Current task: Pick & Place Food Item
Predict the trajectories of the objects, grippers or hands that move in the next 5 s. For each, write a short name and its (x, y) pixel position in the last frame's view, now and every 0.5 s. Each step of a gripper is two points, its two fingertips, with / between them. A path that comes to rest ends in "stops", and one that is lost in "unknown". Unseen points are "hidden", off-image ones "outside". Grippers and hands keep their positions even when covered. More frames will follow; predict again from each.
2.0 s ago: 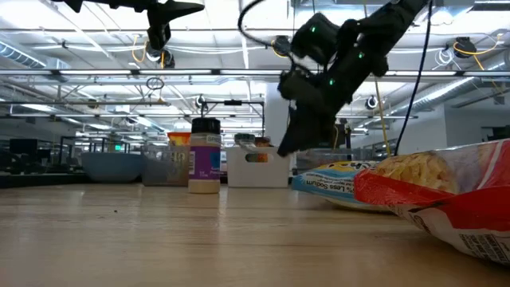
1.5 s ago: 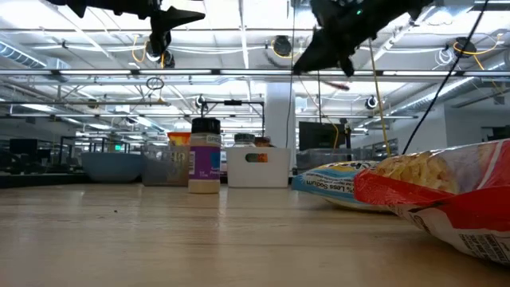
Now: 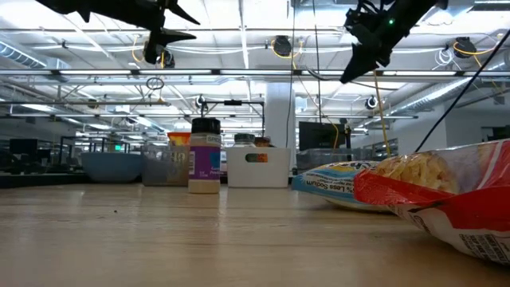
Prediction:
robot's right gripper: (343, 84)/(343, 84) (343, 87)/(343, 87) (328, 120)/(328, 120) (323, 136)/(323, 136) (326, 145)/(327, 145) (332, 156)/(332, 156) (330, 167)/(330, 167) (324, 179)/(324, 179) (325, 179)/(326, 179) (324, 178)/(326, 179) (317, 172)/(323, 173)

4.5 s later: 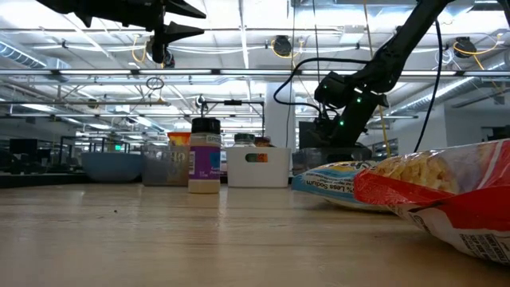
robot's left gripper: (205, 31)/(206, 17) (205, 31)/(206, 16) (203, 28)/(204, 13) (189, 8)/outside outside outside outside outside outside outside outside
robot's right gripper: (324, 178)/(326, 179) (317, 172)/(323, 173) (308, 123)/(318, 128) outside/(292, 19) outside/(273, 6) outside outside outside outside outside outside

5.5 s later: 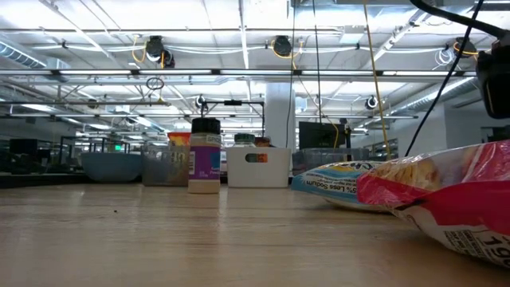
red and yellow ramen packet: (469, 199) (463, 203) (456, 200) (445, 120) (366, 61) (326, 24) (310, 14) (298, 11) (287, 7) (278, 5) (277, 4)
robot's right gripper: outside outside outside (428, 37)/(428, 37) outside outside outside outside outside outside outside

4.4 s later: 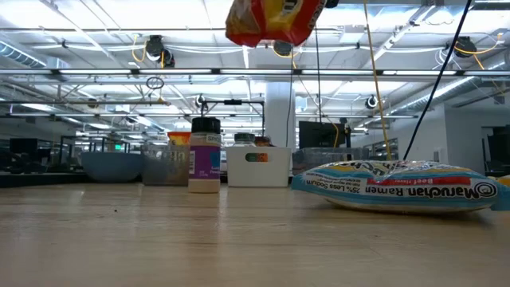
red and yellow ramen packet: (278, 5) (277, 4) (277, 4) (276, 3) (280, 10) (268, 6) (243, 2) (252, 3) stops

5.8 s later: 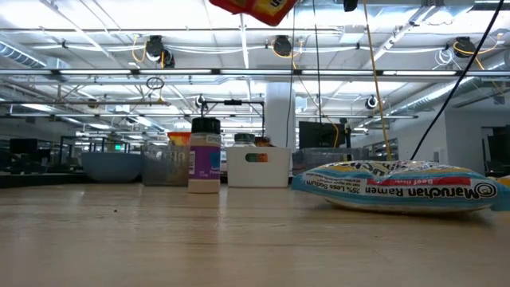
red and yellow ramen packet: (254, 2) (254, 2) (260, 3) (278, 3) (289, 3) (292, 1) (303, 2) (296, 1) (285, 1) (293, 2) (308, 2)

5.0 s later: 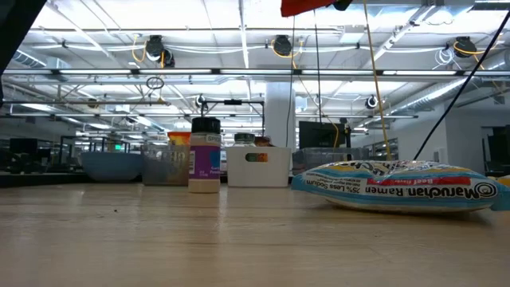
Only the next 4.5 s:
red and yellow ramen packet: (308, 2) (309, 2) (307, 2) (297, 1) (315, 1) (293, 2) (243, 3) (221, 21) (200, 39) (182, 90)
robot's left gripper: outside outside outside outside outside outside outside outside (193, 11)/(193, 11) (186, 66)/(186, 66)
robot's right gripper: outside outside outside outside outside outside outside outside/(309, 12) (286, 13)/(292, 31) (284, 15)/(290, 32)

